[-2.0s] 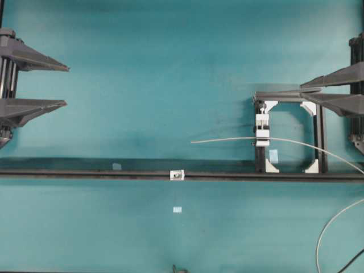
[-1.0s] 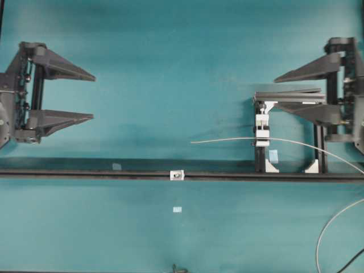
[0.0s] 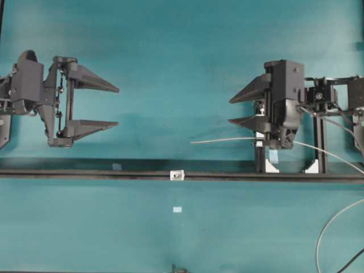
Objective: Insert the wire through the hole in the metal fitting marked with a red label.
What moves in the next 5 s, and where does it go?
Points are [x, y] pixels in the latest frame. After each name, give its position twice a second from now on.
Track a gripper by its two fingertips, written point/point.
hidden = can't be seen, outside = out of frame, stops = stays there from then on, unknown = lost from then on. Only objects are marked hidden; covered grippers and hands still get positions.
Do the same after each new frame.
thin white wire: [284, 140] [284, 140] [284, 140] [284, 140] [284, 140] [284, 140] [284, 140] [284, 140] [284, 140] [284, 138] [280, 147]
left gripper: [119, 90]/[118, 123] [118, 91]/[117, 124] [117, 92]/[116, 125] [116, 92]/[115, 125] [115, 91]/[114, 123] [115, 89]/[114, 121] [114, 88]/[114, 120] [114, 88]/[114, 119] [112, 86]/[112, 118] [106, 77]/[107, 110] [105, 82]/[105, 116]
right gripper: [229, 102]/[228, 121] [224, 110]/[223, 129] [219, 119]/[218, 137] [215, 126]/[214, 143] [214, 132]/[213, 147] [213, 135]/[213, 148] [213, 137]/[212, 144] [212, 139]/[212, 140] [214, 136]/[214, 138] [217, 129]/[217, 131] [213, 138]/[213, 140]

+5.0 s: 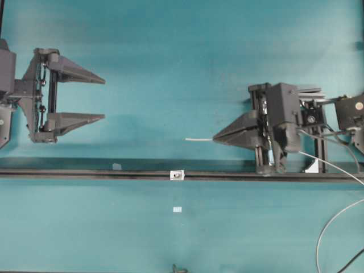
thin white wire: [280, 147] [280, 157] [281, 173] [284, 178] [286, 181] [285, 181] [284, 182] [282, 183] [281, 182] [278, 183] [276, 184]
left gripper: [105, 82]/[105, 116] [106, 104]/[102, 136] [117, 127]/[111, 159] [122, 142]/[115, 174] [122, 147]/[114, 177] [125, 149]/[117, 178] [127, 150]/[118, 179] [130, 150]/[120, 180] [131, 151]/[121, 180] [131, 151]/[123, 180] [132, 151]/[124, 180]
right gripper: [213, 138]/[213, 140] [214, 151]/[214, 154] [220, 167]/[220, 169] [224, 174]/[224, 177] [228, 177]/[228, 179] [227, 176]/[227, 178] [225, 176]/[225, 178] [221, 177]/[221, 179] [218, 175]/[218, 177] [213, 175]/[213, 177] [209, 175]/[209, 177]

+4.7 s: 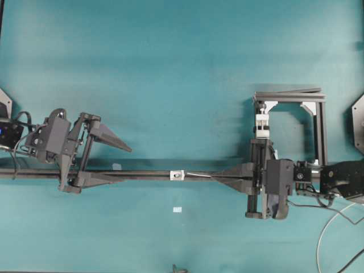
thin white wire: [277, 184] [276, 184] [275, 184] [272, 184] [270, 184] [267, 184] [266, 185] stops
left gripper: [132, 151]/[124, 180] [132, 151]/[125, 180] [132, 151]/[125, 180] [135, 152]/[127, 181] [137, 154]/[130, 182] [140, 155]/[133, 183] [150, 158]/[144, 186] [156, 159]/[150, 187] [158, 159]/[151, 187] [163, 157]/[158, 186] [166, 160]/[162, 183]
right gripper: [210, 175]/[210, 177] [209, 175]/[209, 177] [207, 175]/[207, 177] [201, 175]/[201, 177] [195, 176]/[195, 178] [191, 176]/[191, 178] [186, 176]/[186, 179] stops

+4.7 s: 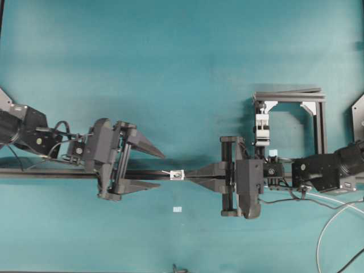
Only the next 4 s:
thin white wire: [264, 185] [264, 186] [264, 186] [264, 186] [264, 187] [258, 187] [247, 186] [241, 185] [239, 184]
left gripper: [165, 157]/[160, 185] [166, 163]/[163, 182] [167, 169]/[166, 179] [168, 173]/[168, 176] [167, 174]/[166, 176] [154, 173]/[153, 175] [131, 171]/[130, 173] [117, 170]/[116, 172] [116, 158]/[110, 181]
right gripper: [184, 175]/[184, 177] [184, 175]/[184, 177] [184, 175]/[184, 177] [184, 175]/[184, 178] [184, 168]/[186, 186] [188, 161]/[189, 191] [191, 159]/[192, 189] stops

